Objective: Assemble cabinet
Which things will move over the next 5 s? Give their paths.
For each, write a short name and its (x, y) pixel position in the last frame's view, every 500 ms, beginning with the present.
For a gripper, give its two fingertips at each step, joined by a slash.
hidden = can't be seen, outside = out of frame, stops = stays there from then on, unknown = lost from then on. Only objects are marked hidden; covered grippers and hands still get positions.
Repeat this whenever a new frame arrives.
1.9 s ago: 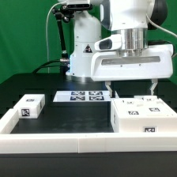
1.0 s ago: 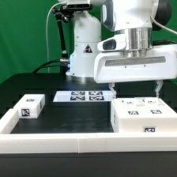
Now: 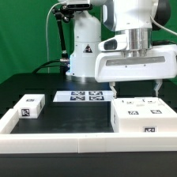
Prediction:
gripper: (120, 99)/(152, 97) (124, 101)/(155, 99) (121, 105)/(151, 104) (117, 110)/(147, 110) (116, 112)/(146, 112) (114, 114)/(144, 113) (116, 116)/(147, 115) (117, 117)/(148, 116) (125, 117)/(141, 116) (132, 117)/(133, 116) (132, 116)/(132, 116)

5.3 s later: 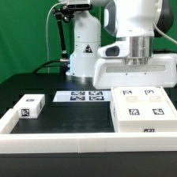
white cabinet body: (144, 111) (144, 111) (145, 108) (145, 106) (145, 104) (143, 103) (144, 103) (144, 103) (145, 104) (145, 106) (146, 106)
white cabinet door with handle: (155, 103) (155, 103) (157, 100) (158, 98) (157, 98) (156, 98) (157, 98) (157, 98) (158, 102) (160, 108) (161, 110)
white cabinet door with handle: (131, 103) (131, 103) (132, 100) (133, 99) (133, 98) (132, 98) (132, 98) (132, 98) (133, 102) (134, 108) (134, 110)
gripper: (134, 107)/(134, 107) (135, 102)/(135, 102) (135, 97)/(135, 97) (137, 90)/(137, 90) (135, 85)/(135, 85) (136, 79)/(136, 79) (136, 75)/(136, 75) (138, 71)/(138, 71) (138, 70)/(138, 70) (139, 69)/(139, 69) (133, 70)/(144, 69)

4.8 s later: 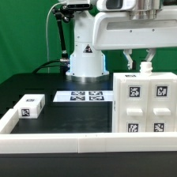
gripper: (136, 69)/(141, 69) (123, 70)/(155, 68) (114, 72)/(149, 70) (63, 78)/(95, 77) (29, 80)/(61, 79) (30, 80)/(62, 79) (15, 92)/(46, 92) (10, 98)/(40, 98) (12, 101)/(42, 101) (18, 105)/(42, 104) (19, 104)/(40, 104)

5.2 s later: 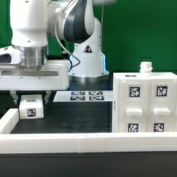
white cabinet top block: (31, 107) (54, 83) (88, 56) (97, 54) (116, 48) (133, 46) (143, 50) (146, 56) (147, 63) (146, 65) (146, 65)
gripper: (19, 104)/(40, 104) (35, 84)/(57, 83) (73, 57)/(96, 57) (83, 52)/(108, 52) (92, 51)/(117, 51) (123, 44)/(151, 45) (125, 48)/(153, 48) (128, 53)/(157, 54) (128, 62)/(157, 62) (128, 63)/(157, 63) (121, 63)/(162, 64)

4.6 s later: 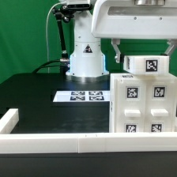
white cabinet body: (143, 107) (143, 107) (143, 107) (143, 107) (143, 107) (144, 107) (147, 107) stops
white cabinet door with handle: (158, 111) (158, 111) (158, 111) (158, 111) (158, 111) (160, 111) (163, 111) stops
white cabinet door with handle: (132, 111) (132, 111) (132, 111) (132, 111) (132, 111) (133, 111) (136, 111) stops
gripper: (127, 63)/(157, 63) (121, 63)/(162, 64) (119, 63)/(160, 63) (127, 60)/(157, 60) (127, 60)/(157, 60) (127, 60)/(157, 61) (134, 60)/(159, 61) (137, 61)/(155, 62) (141, 60)/(153, 62) (142, 45)/(162, 43) (141, 45)/(169, 43)

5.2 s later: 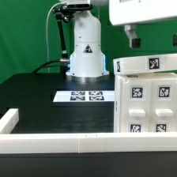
white cabinet body: (148, 107) (148, 107) (148, 107) (148, 107) (148, 107) (148, 107) (148, 107) (147, 107) (146, 107) (144, 106) (143, 105)
white cabinet door with handle: (163, 111) (163, 111) (163, 111) (163, 111) (163, 111) (163, 111) (163, 111) (163, 111) (162, 111) (158, 110) (156, 110)
white cabinet door with handle: (136, 111) (136, 111) (136, 111) (136, 111) (136, 111) (136, 111) (136, 111) (135, 111) (134, 111) (131, 110) (129, 108)
gripper: (137, 48)/(175, 46) (131, 49)/(175, 47) (130, 51)/(170, 49) (140, 51)/(167, 50) (145, 50)/(151, 48) (155, 55)/(146, 49) (156, 64)/(148, 56) (157, 67)/(151, 60) (151, 66)/(152, 61) (144, 66)/(156, 62) (135, 64)/(160, 64)

